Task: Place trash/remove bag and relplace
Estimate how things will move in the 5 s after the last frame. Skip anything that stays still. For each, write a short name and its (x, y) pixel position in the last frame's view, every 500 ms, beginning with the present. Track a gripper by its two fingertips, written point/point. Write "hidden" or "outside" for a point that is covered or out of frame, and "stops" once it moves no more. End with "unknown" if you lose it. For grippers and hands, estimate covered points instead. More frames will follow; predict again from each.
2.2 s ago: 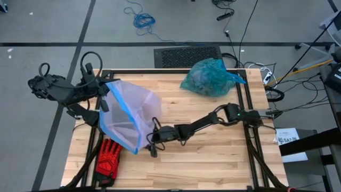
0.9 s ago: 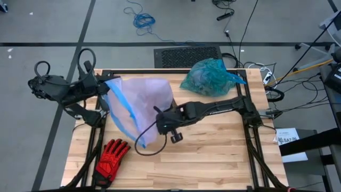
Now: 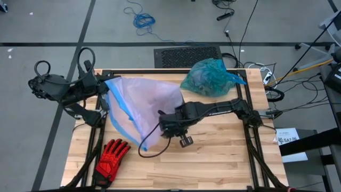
lavender trash bag with blue rim: (142, 108) (142, 107) (144, 107) (148, 106) (155, 100) (149, 102) (148, 103) (145, 103) (142, 106) (141, 109) (145, 110)
small brown trash bin: (166, 108) (166, 109) (172, 116) stops
robot's left gripper: (123, 77)/(123, 77) (123, 77)/(123, 77) (123, 77)/(123, 77) (123, 77)/(123, 77) (123, 77)/(123, 77) (124, 77)/(124, 77) (123, 77)/(123, 77) (124, 77)/(124, 77) (124, 78)/(124, 78) (124, 80)/(124, 80) (131, 81)/(131, 81)
robot's right gripper: (176, 132)/(176, 131) (177, 135)/(174, 126) (180, 137)/(178, 131) (188, 130)/(188, 130) (188, 110)/(188, 110) (191, 136)/(189, 127) (189, 114)/(189, 110) (179, 95)/(179, 95) (169, 114)/(169, 114) (180, 118)/(180, 118) (166, 114)/(166, 114)

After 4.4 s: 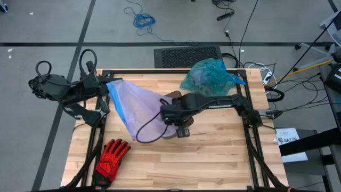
lavender trash bag with blue rim: (140, 109) (144, 110) (147, 110) (148, 110) (151, 109) (152, 108) (147, 106) (146, 106) (147, 107) (151, 109) (154, 110)
robot's left gripper: (124, 80)/(124, 80) (129, 81)/(129, 81) (136, 84)/(136, 84) (141, 87)/(141, 87) (142, 87)/(142, 87) (141, 86)/(141, 86) (141, 86)/(141, 86) (142, 88)/(142, 88) (142, 88)/(142, 88) (149, 90)/(149, 90) (159, 94)/(159, 94)
robot's right gripper: (178, 121)/(178, 121) (170, 111)/(170, 111) (165, 117)/(165, 117) (172, 112)/(172, 112) (175, 112)/(175, 112) (163, 112)/(163, 112) (165, 113)/(165, 113) (166, 115)/(166, 115) (169, 115)/(169, 115) (172, 113)/(172, 113) (176, 115)/(176, 115)

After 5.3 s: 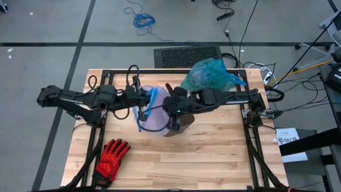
lavender trash bag with blue rim: (155, 110) (154, 108) (152, 103) (155, 100) (152, 95) (148, 89) (145, 86) (141, 76) (143, 77) (141, 102) (141, 114)
small brown trash bin: (175, 113) (174, 111) (171, 105) (175, 98) (173, 88) (170, 78) (170, 79) (168, 79) (167, 81) (167, 96) (167, 104)
robot's left gripper: (161, 94)/(161, 94) (161, 96)/(161, 96) (155, 94)/(155, 94) (149, 90)/(149, 90) (147, 87)/(147, 87) (145, 87)/(145, 87) stops
robot's right gripper: (165, 111)/(165, 111) (164, 121)/(164, 121) (162, 121)/(162, 121) (161, 104)/(161, 104) (163, 91)/(163, 91) (164, 95)/(164, 95) (158, 92)/(158, 92) (158, 69)/(158, 69) (159, 70)/(159, 70) (156, 102)/(156, 102) (159, 101)/(159, 101)

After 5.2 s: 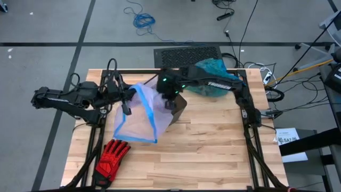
lavender trash bag with blue rim: (142, 113) (151, 109) (152, 110) (153, 110) (155, 107) (152, 108) (152, 108) (152, 108) (149, 109) (144, 108) (144, 107)
small brown trash bin: (167, 104) (167, 104) (167, 104) (167, 104) (167, 103) (166, 104) (166, 104) (166, 104) (164, 104) (159, 106) (158, 106)
robot's left gripper: (143, 87)/(143, 87) (147, 93)/(147, 93) (148, 98)/(148, 98) (148, 100)/(148, 100) (148, 103)/(148, 103) (145, 103)/(145, 103) (144, 103)/(144, 103) (145, 104)/(145, 104) (145, 104)/(145, 104) (139, 101)/(139, 101) (139, 102)/(139, 102)
robot's right gripper: (163, 97)/(163, 97) (164, 89)/(164, 89) (151, 81)/(151, 81) (160, 105)/(160, 105) (161, 102)/(161, 102) (162, 104)/(162, 104) (154, 87)/(154, 87) (156, 107)/(156, 107) (158, 107)/(158, 107) (151, 108)/(151, 108) (155, 103)/(155, 103)

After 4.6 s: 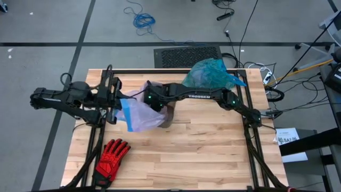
lavender trash bag with blue rim: (143, 108) (144, 106) (146, 105) (147, 104) (148, 103) (150, 103) (147, 105) (144, 104) stops
robot's left gripper: (137, 100)/(137, 100) (140, 102)/(140, 102) (141, 102)/(141, 102) (141, 102)/(141, 102) (143, 102)/(143, 102) (152, 93)/(152, 93) (153, 80)/(153, 80) (154, 75)/(154, 75) stops
robot's right gripper: (152, 107)/(152, 107) (157, 103)/(157, 103) (152, 101)/(152, 101) (156, 101)/(156, 100) (156, 98)/(156, 91) (163, 89)/(164, 80) (169, 95)/(168, 86) (164, 118)/(160, 110) (153, 116)/(148, 110) (149, 110)/(143, 105) (155, 98)/(155, 98)

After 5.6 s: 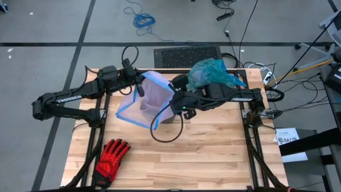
lavender trash bag with blue rim: (149, 101) (153, 95) stops
robot's left gripper: (152, 71)/(152, 71) (155, 69)/(155, 69) (156, 71)/(156, 71) (156, 74)/(156, 74) (157, 76)/(157, 76) (159, 76)/(160, 78) (154, 66)/(156, 72) (152, 73)/(154, 78) (152, 72)/(154, 78) (149, 76)/(150, 82) (155, 70)/(155, 70)
robot's right gripper: (175, 95)/(175, 95) (180, 88)/(180, 88) (180, 86)/(180, 86) (184, 90)/(184, 90) (182, 94)/(182, 94) (182, 97)/(182, 97) stops

